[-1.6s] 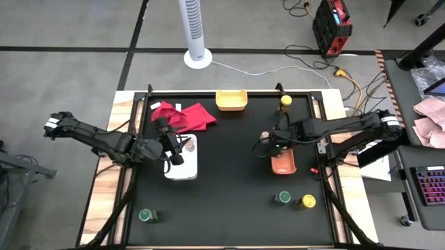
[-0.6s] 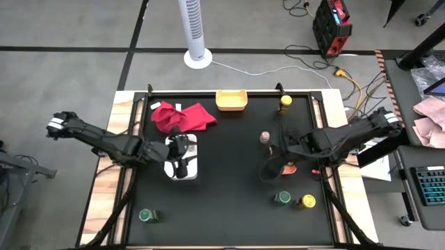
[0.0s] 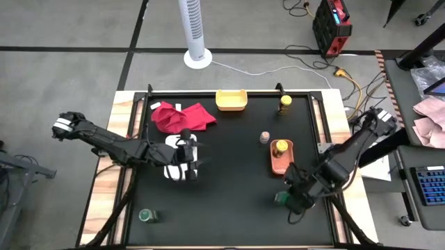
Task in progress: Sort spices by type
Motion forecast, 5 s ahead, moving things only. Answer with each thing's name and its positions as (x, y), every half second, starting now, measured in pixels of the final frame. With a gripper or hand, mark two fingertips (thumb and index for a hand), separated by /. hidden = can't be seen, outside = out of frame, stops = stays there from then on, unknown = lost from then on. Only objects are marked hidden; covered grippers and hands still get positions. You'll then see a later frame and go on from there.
green-lidded spice jar: (282, 199) hidden hidden hidden hidden (253, 184) (238, 128) (234, 98) (237, 92) hidden hidden
left gripper: (210, 159)/(208, 145) (211, 159)/(209, 145) (211, 158)/(209, 145) (211, 158)/(209, 145) (211, 158)/(209, 144) (204, 151)/(199, 138) (200, 147)/(195, 135) (196, 142)/(192, 131) (193, 139)/(188, 128) stops
right gripper: (282, 201)/(284, 186) (280, 203)/(281, 188) (279, 205)/(278, 190) (280, 205)/(277, 193) (282, 203)/(276, 194) (255, 190)/(250, 180) (236, 134)/(240, 127) (230, 103)/(239, 100) (233, 96)/(242, 94) stops
human hand: outside outside outside outside outside outside outside (268, 247)/(273, 240) (270, 244)/(273, 235) (268, 241)/(270, 231) (265, 239)/(266, 228)

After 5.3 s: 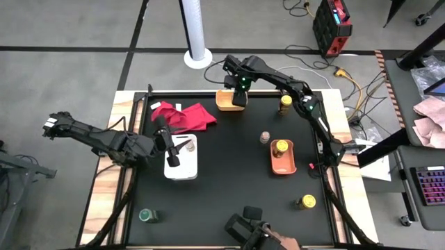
right gripper: (233, 100)/(243, 98) (233, 100)/(243, 98) (233, 100)/(243, 98) (233, 100)/(243, 98) (233, 99)/(244, 97) (233, 99)/(244, 97) (232, 100)/(244, 98) (230, 100)/(244, 98) (231, 107)/(245, 102) (238, 120)/(250, 113) (246, 130)/(258, 123)
human hand: (264, 237)/(265, 227) (264, 235)/(264, 223) (264, 235)/(264, 223) (265, 234)/(266, 222) (267, 234)/(268, 222) (268, 238)/(270, 227) (265, 243)/(267, 234) (262, 245)/(264, 237) (261, 247)/(263, 239) outside outside

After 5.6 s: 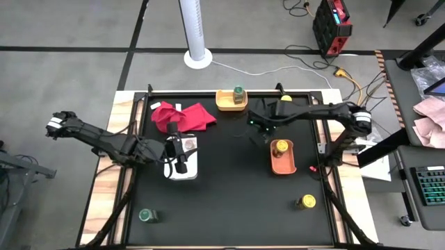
pink salt shaker: hidden (264, 138) (263, 136) (248, 137) (216, 143) (213, 142) (212, 144) (212, 144) (201, 148) stops
left gripper: (199, 149)/(196, 136) (199, 149)/(196, 136) (199, 149)/(196, 136) (200, 152)/(197, 138) (202, 160)/(200, 144) (211, 149)/(209, 136) (213, 149)/(211, 138) (212, 148)/(210, 139) (203, 153)/(202, 143) stops
right gripper: (255, 141)/(267, 134) (258, 143)/(269, 135) (258, 141)/(268, 134) (246, 141)/(252, 134) (216, 148)/(217, 139) (213, 147)/(214, 138) (213, 149)/(213, 140) (216, 152)/(216, 136) (216, 156)/(215, 137) (206, 158)/(206, 139) (198, 157)/(199, 141)

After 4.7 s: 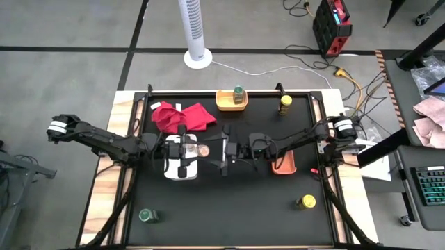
pink salt shaker: (200, 150) (200, 149) (210, 144) (220, 140) (222, 138) (224, 137) (226, 135) (220, 133) hidden hidden hidden
left gripper: (202, 157)/(202, 144) (202, 156)/(202, 143) (209, 152)/(207, 139) (217, 149)/(213, 134) (220, 146)/(218, 134) (222, 144)/(223, 133) (225, 142)/(228, 133) (219, 139)/(221, 130) (181, 146)/(183, 137) (171, 157)/(174, 149) (171, 166)/(175, 158)
right gripper: (200, 158)/(200, 140) (197, 156)/(198, 142) (208, 151)/(211, 139) (218, 145)/(223, 137) (219, 144)/(225, 136) (221, 142)/(227, 135) (222, 141)/(229, 134) (220, 142)/(229, 129) stops

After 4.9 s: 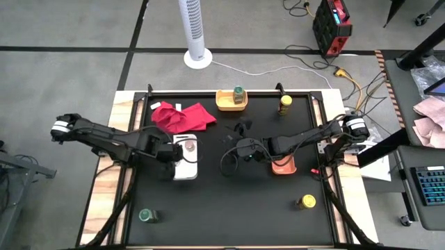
left gripper: (170, 166)/(175, 158) (172, 166)/(176, 157) (175, 166)/(177, 156) (177, 165)/(179, 155) (185, 157)/(184, 146) (193, 150)/(189, 138) stops
right gripper: (220, 140)/(227, 126) (223, 140)/(230, 127) (226, 141)/(233, 128) (229, 141)/(236, 128) (241, 135)/(247, 122) (253, 128)/(258, 116) (271, 112)/(283, 105) (276, 109)/(291, 104) (278, 109)/(290, 105) (278, 123)/(287, 118) (277, 141)/(283, 134)

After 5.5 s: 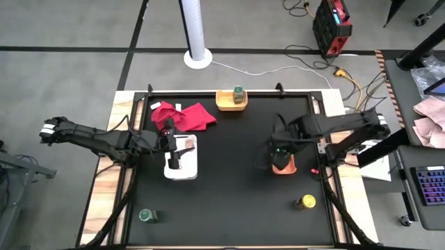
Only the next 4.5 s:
left gripper: (195, 148)/(191, 136) (195, 148)/(191, 136) (195, 148)/(191, 136) (195, 148)/(191, 136) (195, 148)/(191, 136) (195, 148)/(191, 136) (194, 148)/(190, 136) (184, 161)/(183, 149) (162, 187)/(168, 177) (146, 205)/(157, 198)
right gripper: (277, 158)/(280, 149) (277, 164)/(280, 155) (280, 167)/(282, 158) (281, 168)/(283, 159) (281, 168)/(283, 159) (281, 169)/(283, 158) (280, 169)/(282, 156) (275, 166)/(277, 152) (270, 163)/(273, 148) (270, 162)/(273, 147)

